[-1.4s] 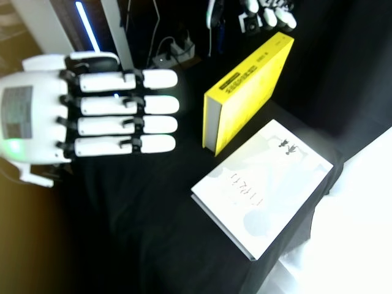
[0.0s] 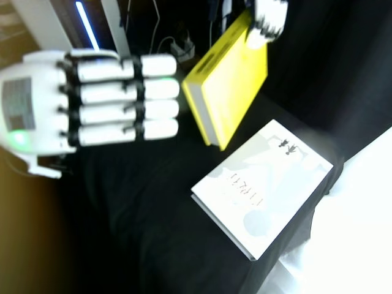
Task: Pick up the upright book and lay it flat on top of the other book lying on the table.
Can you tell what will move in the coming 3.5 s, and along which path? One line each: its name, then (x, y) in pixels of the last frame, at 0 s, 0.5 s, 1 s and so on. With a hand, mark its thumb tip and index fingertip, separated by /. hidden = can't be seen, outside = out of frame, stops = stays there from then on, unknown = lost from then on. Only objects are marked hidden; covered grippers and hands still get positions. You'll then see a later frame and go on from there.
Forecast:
yellow book: (228, 81) (218, 82) (212, 74) (225, 91) (241, 113) (255, 135) (259, 152) (264, 168)
left robot hand: (118, 59)/(175, 64) (167, 33)/(223, 13) (178, 38)/(213, 36) (195, 57)/(226, 61) (217, 78)/(249, 83) (232, 99)/(267, 107) (224, 119)/(269, 139) (215, 139)/(270, 172)
right robot hand: (225, 24)/(252, 45) (223, 20)/(248, 37) (215, 10)/(239, 19) outside outside outside outside outside

